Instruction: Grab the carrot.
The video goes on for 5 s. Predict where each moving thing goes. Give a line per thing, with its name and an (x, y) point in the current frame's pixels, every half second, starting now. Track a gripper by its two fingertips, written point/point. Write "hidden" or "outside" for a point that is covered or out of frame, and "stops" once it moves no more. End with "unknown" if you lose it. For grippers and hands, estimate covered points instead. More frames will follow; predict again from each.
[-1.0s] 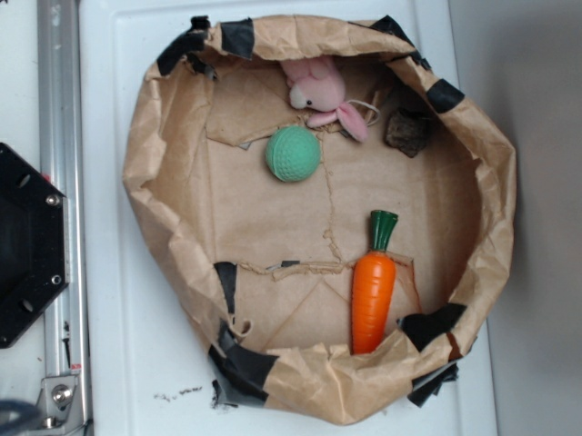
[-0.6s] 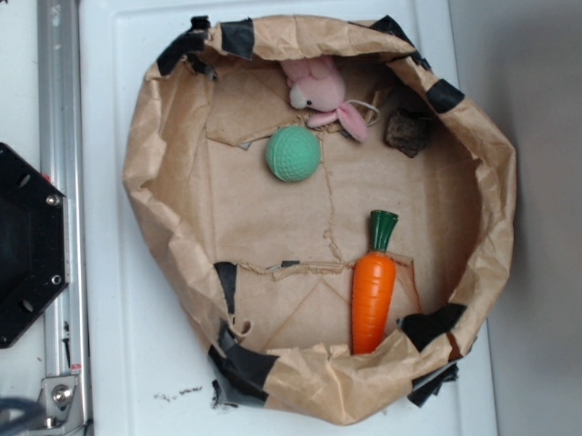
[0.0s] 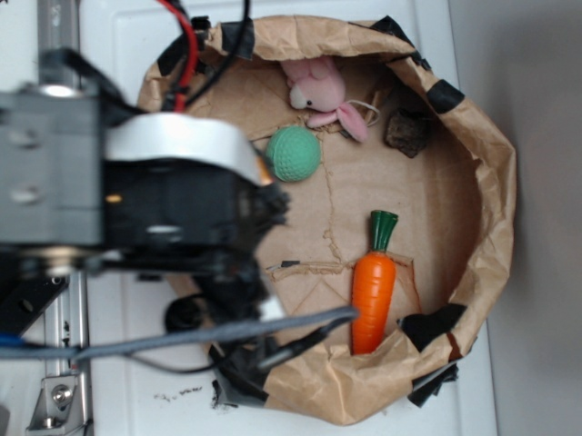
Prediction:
orange toy carrot: (374, 285) (374, 285) (374, 285) (362, 280) (342, 272) (307, 254) (285, 232) (246, 210) (228, 204) stops
robot's right gripper: (208, 189)/(249, 286) (290, 219)/(345, 283) (334, 250)/(397, 313) (353, 256)/(420, 318) (350, 275)/(391, 312) (321, 246)/(341, 268) (318, 231)/(364, 289) (297, 224)/(343, 289) (261, 198)/(313, 270) (249, 183)/(299, 261) (227, 168)/(268, 243)

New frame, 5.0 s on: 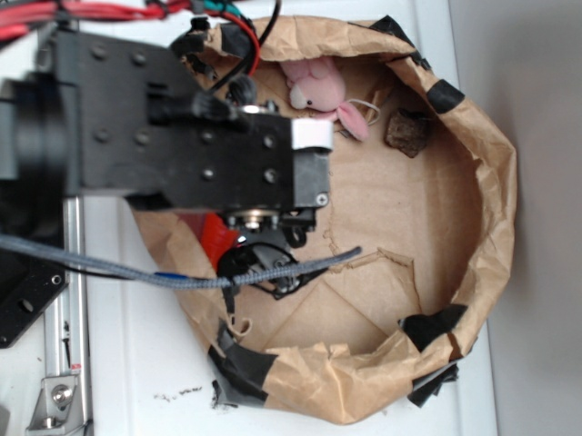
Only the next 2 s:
orange toy carrot: (229, 206) (222, 214) (228, 213) (245, 216) (259, 221)
robot's right gripper: (227, 168)/(268, 243) (209, 197)/(248, 264) (209, 203)/(241, 263) (210, 211)/(230, 256) (220, 207)/(239, 254)

